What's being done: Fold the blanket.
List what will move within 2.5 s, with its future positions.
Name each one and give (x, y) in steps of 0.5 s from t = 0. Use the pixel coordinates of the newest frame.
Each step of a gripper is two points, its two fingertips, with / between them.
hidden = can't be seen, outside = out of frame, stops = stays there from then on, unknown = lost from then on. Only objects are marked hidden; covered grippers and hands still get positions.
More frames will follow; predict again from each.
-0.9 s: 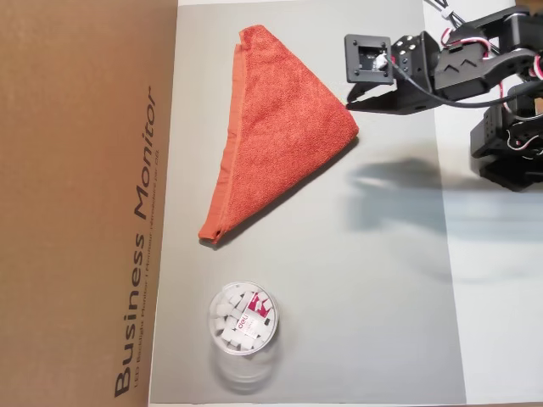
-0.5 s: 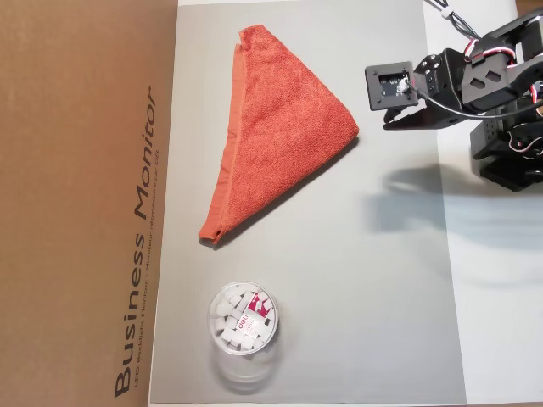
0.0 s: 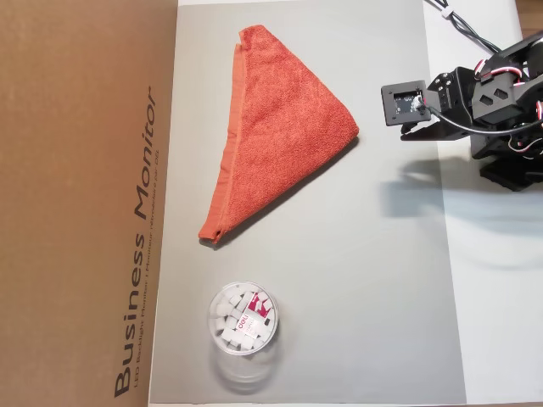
gripper: (400, 135)/(400, 135) (405, 144)/(405, 144) (402, 151)/(402, 151) (405, 155)/(405, 155) stops

